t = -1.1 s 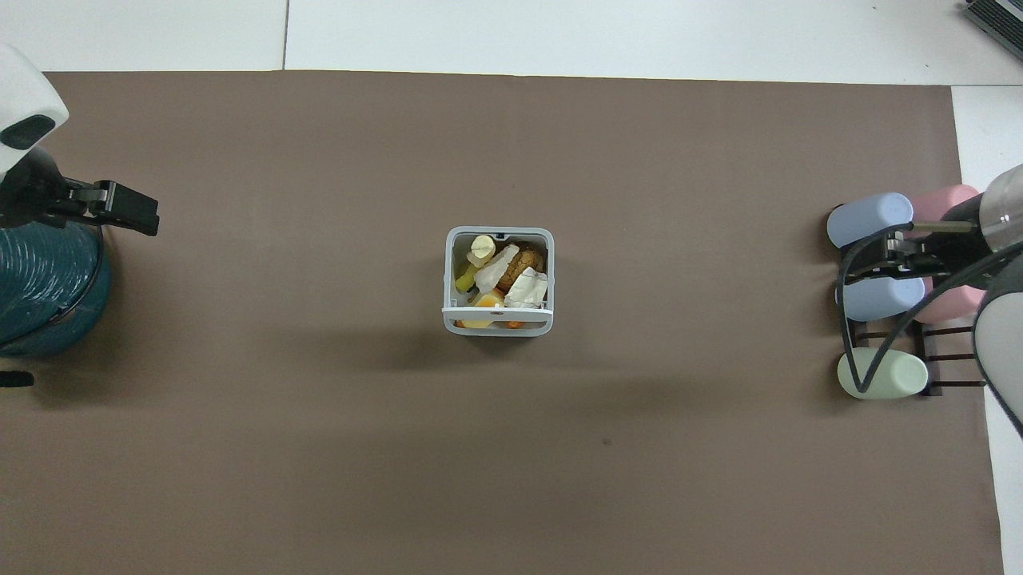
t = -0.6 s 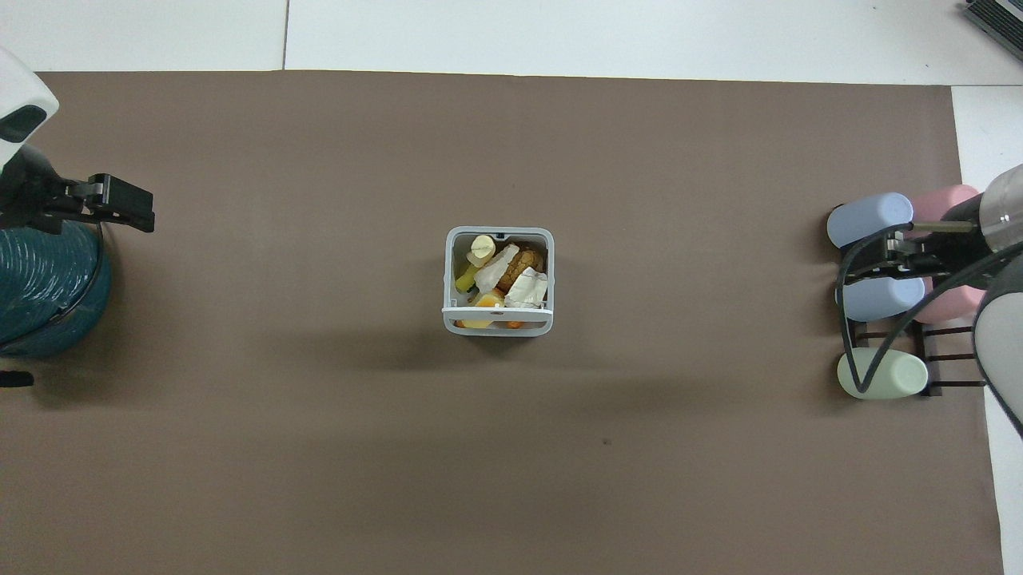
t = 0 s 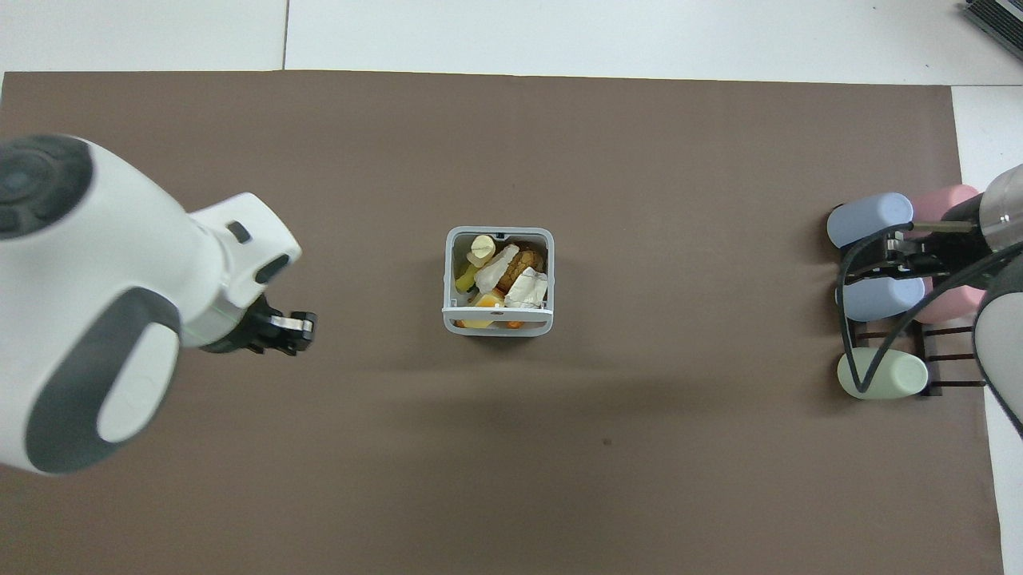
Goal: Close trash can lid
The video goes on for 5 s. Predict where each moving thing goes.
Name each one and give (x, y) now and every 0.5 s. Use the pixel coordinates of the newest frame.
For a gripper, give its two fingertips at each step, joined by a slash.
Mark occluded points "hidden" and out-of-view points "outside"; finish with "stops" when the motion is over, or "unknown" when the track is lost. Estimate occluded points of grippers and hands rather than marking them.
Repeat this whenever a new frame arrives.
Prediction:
white trash can lid: (499, 315) (499, 315) (499, 312) (499, 298) (499, 282) stops
robot's left gripper: (286, 338)/(255, 336) (454, 392)/(431, 394) (486, 348)/(471, 350) (486, 275)/(479, 278) (479, 258)/(473, 260) (497, 261)/(491, 263) (504, 256)/(497, 259) (394, 222)/(380, 228) (194, 221)/(153, 227) (167, 217)/(88, 224) (165, 211)/(86, 218)

